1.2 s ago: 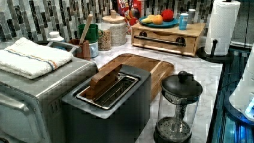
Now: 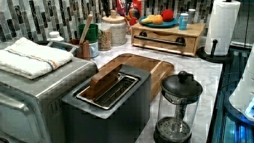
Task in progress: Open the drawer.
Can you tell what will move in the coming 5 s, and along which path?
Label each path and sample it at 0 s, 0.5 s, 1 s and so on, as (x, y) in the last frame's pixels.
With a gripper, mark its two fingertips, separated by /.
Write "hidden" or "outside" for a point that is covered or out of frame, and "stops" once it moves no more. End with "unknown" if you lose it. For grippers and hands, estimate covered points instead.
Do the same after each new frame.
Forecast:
black robot gripper: (108, 17)/(129, 13) (122, 29)/(136, 24) (135, 37)/(144, 30) (143, 36)/(150, 29) (151, 33)/(156, 25) (150, 31)/(156, 24) (146, 35)/(152, 27) (146, 41)/(153, 33) (147, 45)/(154, 38) (146, 46)/(153, 39) (144, 48)/(152, 40)

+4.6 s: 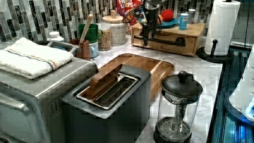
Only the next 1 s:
black robot gripper: (146, 46)/(153, 39) (144, 48)/(152, 40) (140, 49)/(151, 41)

